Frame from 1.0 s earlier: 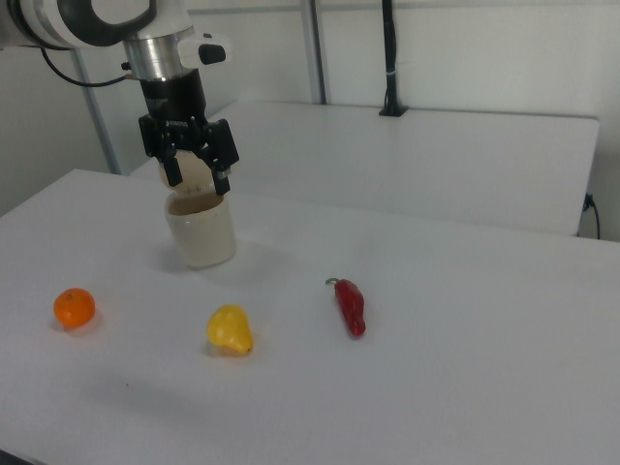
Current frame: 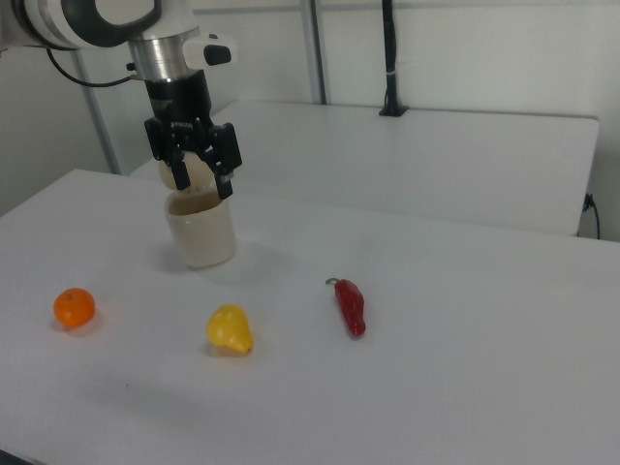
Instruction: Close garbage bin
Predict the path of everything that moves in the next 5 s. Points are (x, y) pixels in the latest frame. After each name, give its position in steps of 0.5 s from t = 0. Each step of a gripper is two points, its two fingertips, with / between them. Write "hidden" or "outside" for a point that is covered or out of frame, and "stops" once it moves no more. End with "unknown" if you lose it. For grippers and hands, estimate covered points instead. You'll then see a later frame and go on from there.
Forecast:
cream bin lid: (187, 171) (187, 171) (187, 171) (187, 171) (187, 171) (187, 171) (187, 172) (189, 178) (191, 185) (192, 191) (193, 194)
gripper: (227, 194)/(187, 187) (212, 199)/(208, 198) (210, 198)/(209, 198) (228, 187)/(227, 187) (219, 137)/(218, 137) (193, 121)/(193, 121) (185, 136)/(185, 136) (189, 145)/(188, 145) (194, 171)/(194, 171) (194, 189)/(194, 190) (199, 200)/(198, 200)

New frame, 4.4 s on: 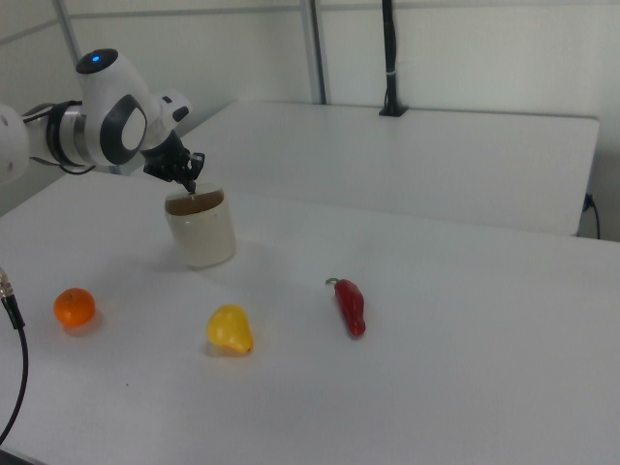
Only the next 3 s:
gripper: (194, 187)/(193, 187) (198, 198)/(198, 198) (199, 202)/(199, 202) (197, 201)/(197, 201) (199, 191)/(199, 191) (213, 198)/(212, 198) (217, 196)/(207, 193)

